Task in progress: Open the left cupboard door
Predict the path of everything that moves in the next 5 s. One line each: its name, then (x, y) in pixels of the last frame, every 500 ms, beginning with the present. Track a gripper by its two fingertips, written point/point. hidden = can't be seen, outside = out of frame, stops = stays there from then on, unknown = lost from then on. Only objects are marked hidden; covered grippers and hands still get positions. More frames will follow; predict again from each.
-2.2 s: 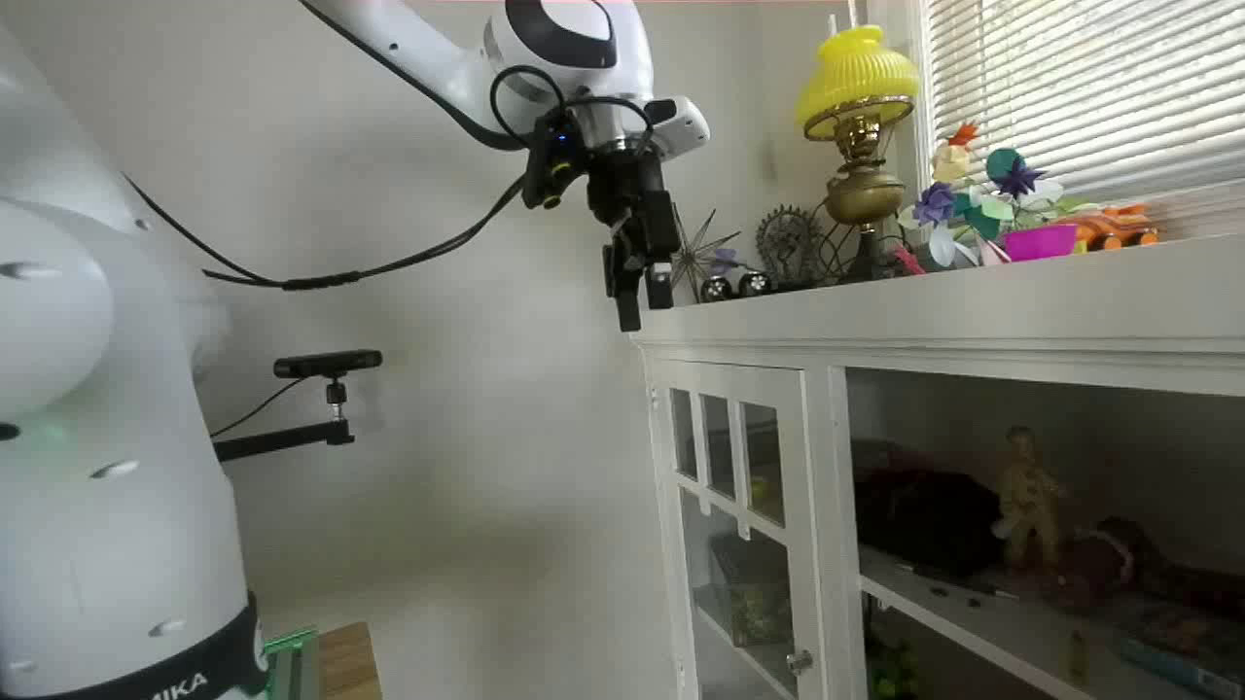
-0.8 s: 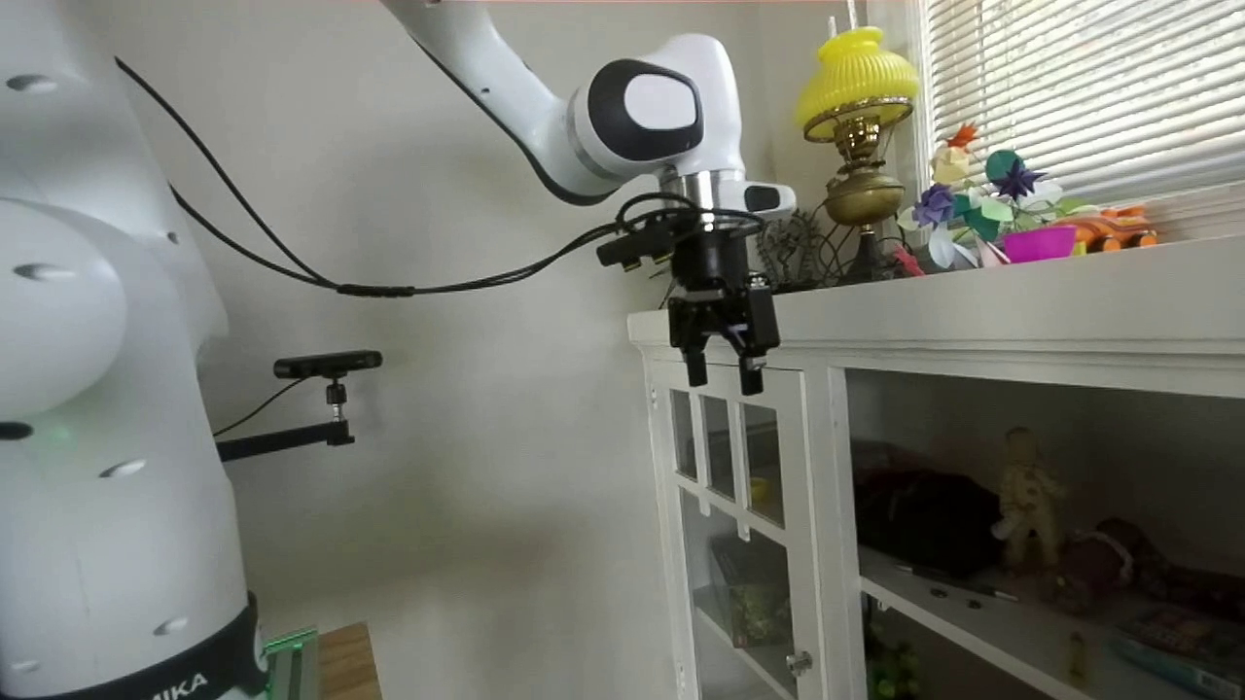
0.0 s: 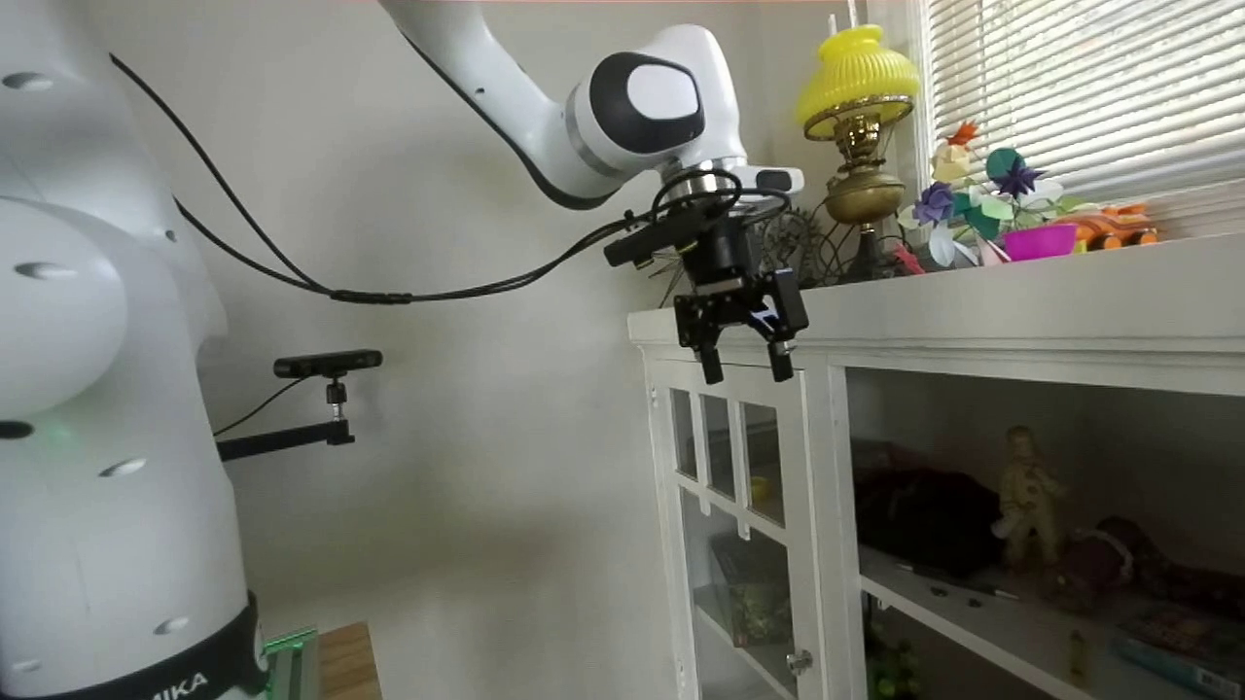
gripper: (783, 379)/(720, 383) (786, 363)/(726, 372) (742, 359)/(692, 360) (720, 399)/(669, 397) (801, 432)/(737, 433) (818, 422)/(753, 426) (854, 418)/(787, 423) (846, 426)/(778, 429) (805, 412)/(742, 415) (797, 403)/(736, 405) (789, 409)/(729, 410)

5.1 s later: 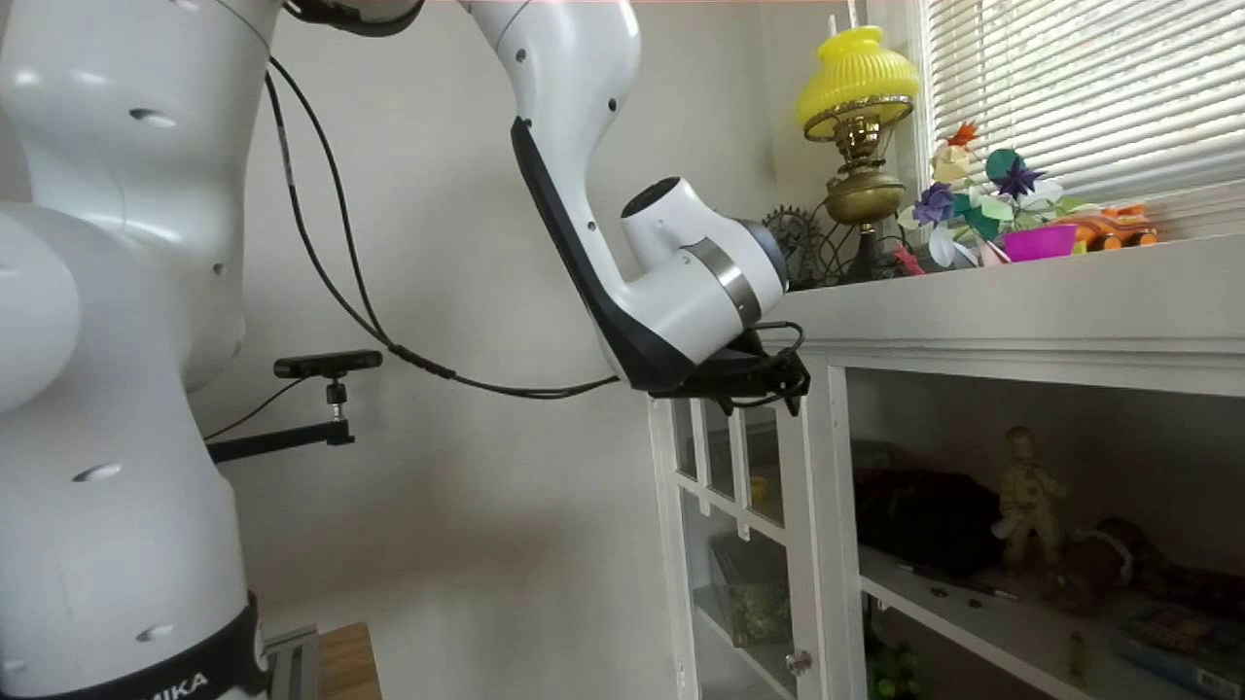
gripper: (790, 411)/(730, 411) (789, 414)/(729, 414) (789, 414)/(729, 414) (791, 411)/(731, 412) (795, 413)/(735, 414) (797, 416)/(738, 416) (797, 423)/(738, 422) (799, 428)/(740, 427) (770, 437)/(711, 437) (770, 447)/(710, 448) (795, 452)/(732, 452)

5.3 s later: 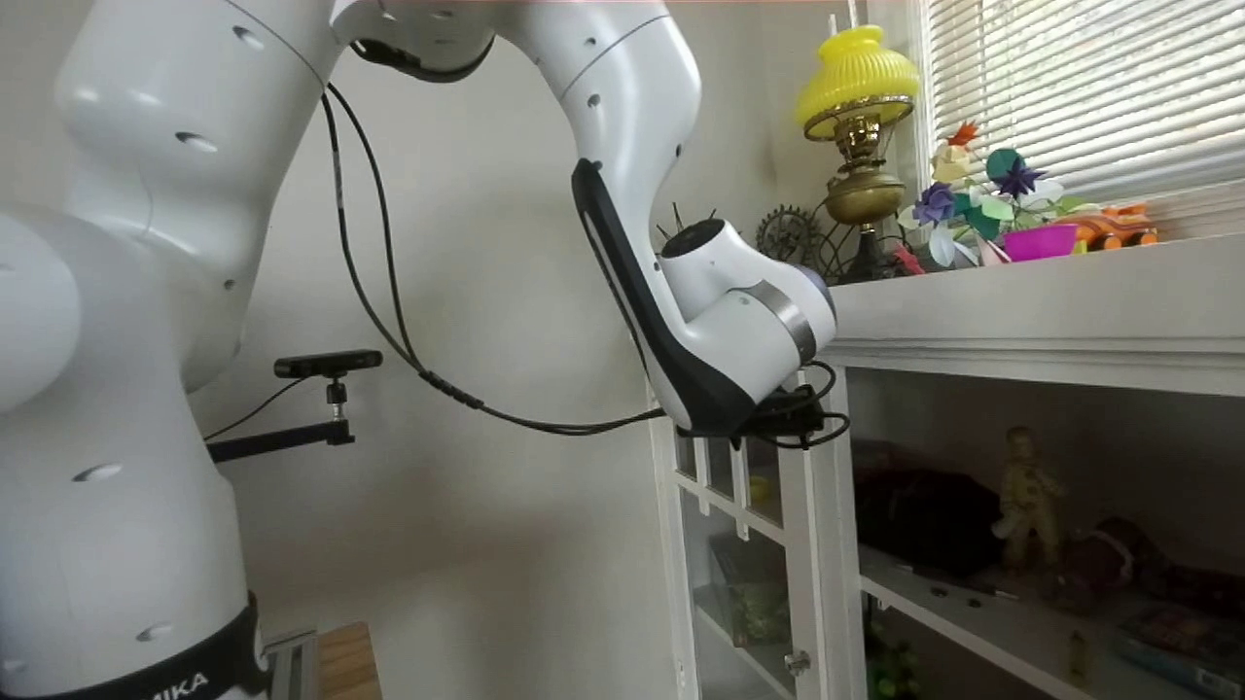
white glass-paned cupboard door: (737, 541) (737, 541) (737, 541) (737, 541) (736, 541) (734, 542) (728, 542) (719, 544) (706, 544) stops
gripper: (799, 446)/(737, 447) (804, 438)/(742, 439) (807, 440)/(745, 441) (803, 447)/(742, 447) (800, 449)/(738, 450) (789, 454)/(727, 458) (779, 459)/(716, 466) (756, 470)/(694, 478) (728, 474)/(667, 486) (730, 476)/(669, 491) (761, 481)/(697, 502)

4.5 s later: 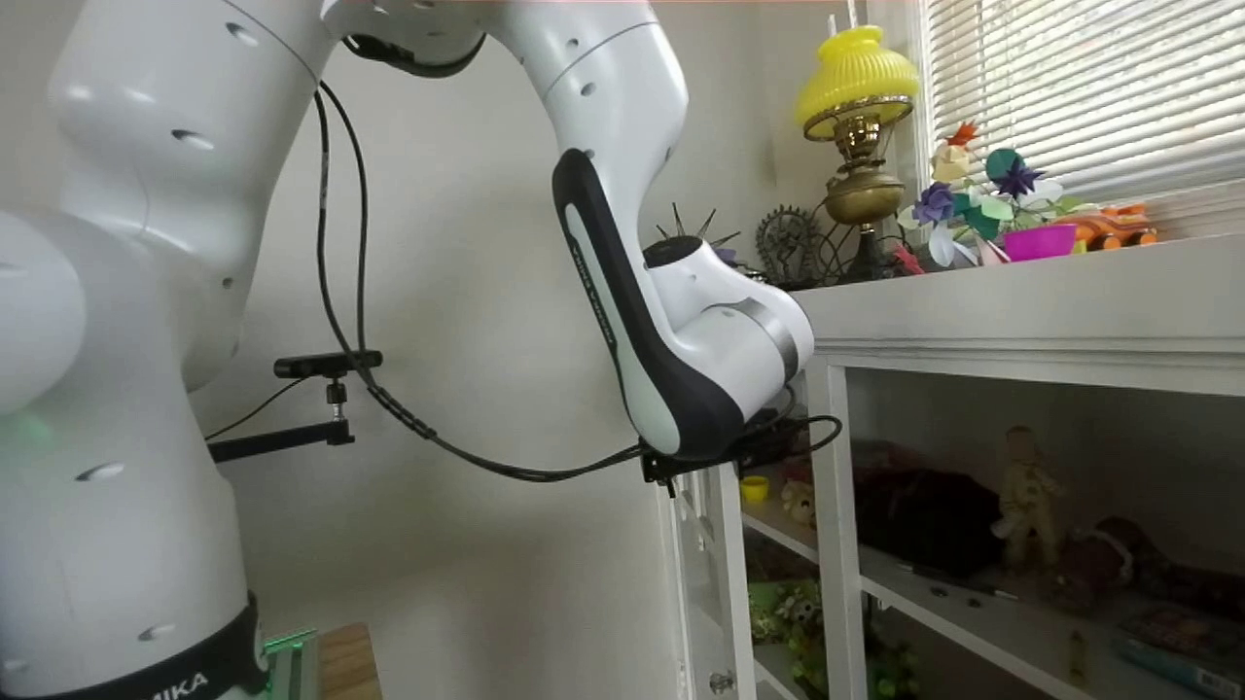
white glass-paned cupboard door: (706, 544) (706, 544) (706, 544) (706, 544) (705, 544) (698, 545) (685, 546) (665, 546) (645, 546) (621, 546) (596, 546)
gripper: (732, 477)/(670, 493) (763, 480)/(698, 501) (768, 474)/(729, 485) (766, 463)/(763, 463) (762, 466)/(761, 467) (744, 471)/(743, 471) (714, 476)/(713, 476) (669, 486)/(669, 487) (633, 489)/(632, 489) (596, 481)/(595, 481) (550, 479)/(550, 479)

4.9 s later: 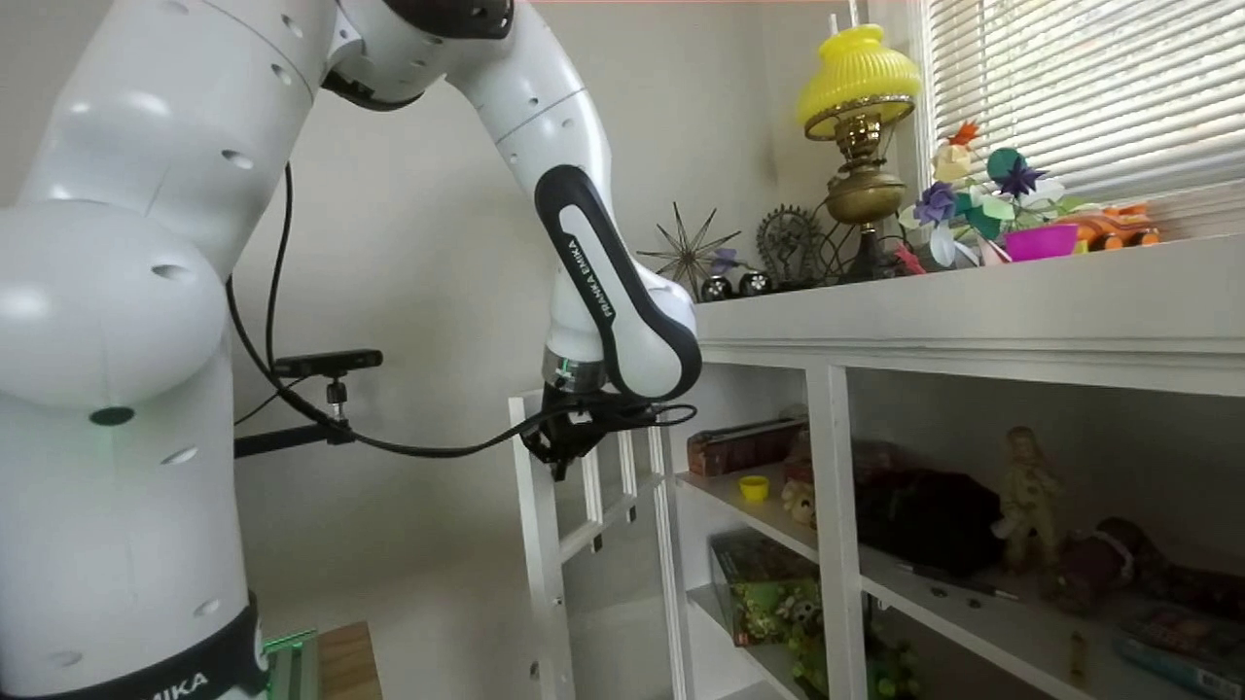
white glass-paned cupboard door: (597, 546) (585, 546) (577, 546) stops
gripper: (555, 478)/(555, 478) (521, 468)/(521, 468) (499, 421)/(499, 421) (489, 386)/(488, 386) (558, 424)/(557, 424) (559, 385)/(559, 385) (590, 400)/(589, 400) (562, 430)/(562, 430) (538, 443)/(538, 443) (523, 453)/(522, 453) (511, 456)/(510, 456)

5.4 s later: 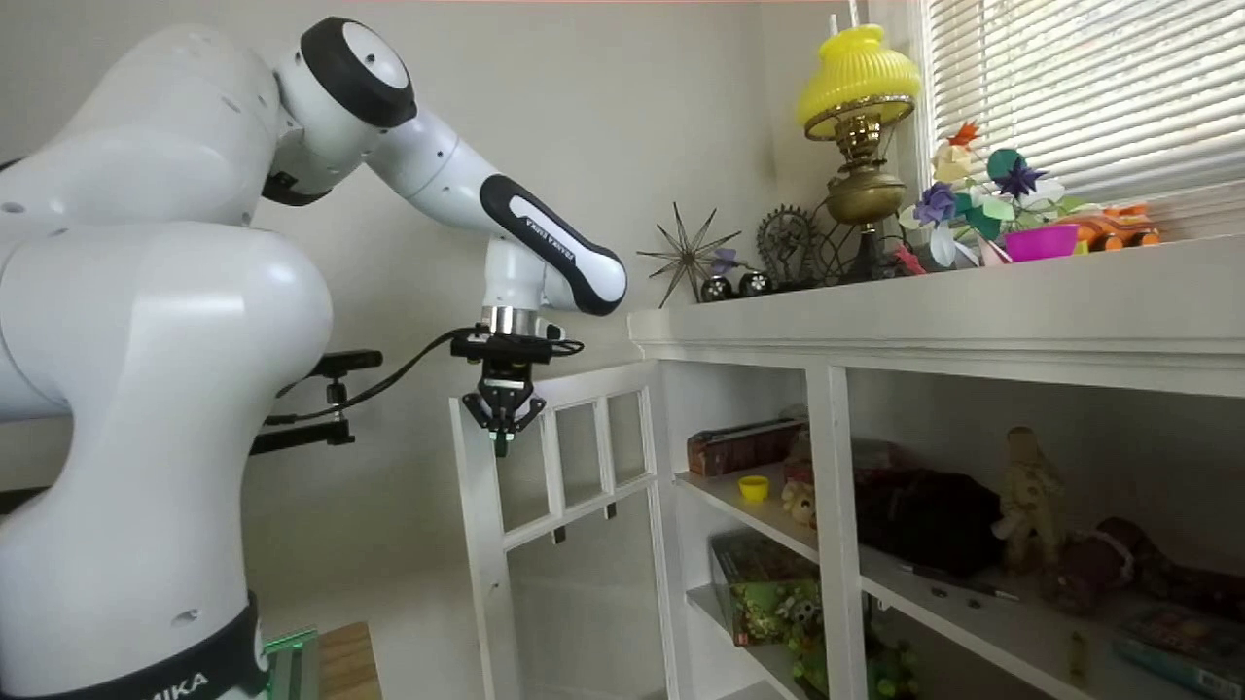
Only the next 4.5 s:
gripper: (501, 456)/(500, 456) (485, 449)/(485, 449) (474, 438)/(474, 438) (463, 430)/(463, 430) (459, 423)/(458, 423) (455, 419)/(455, 419) (451, 414)/(451, 414) (448, 411)/(448, 410) (447, 409)/(446, 409) (462, 409)/(461, 409)

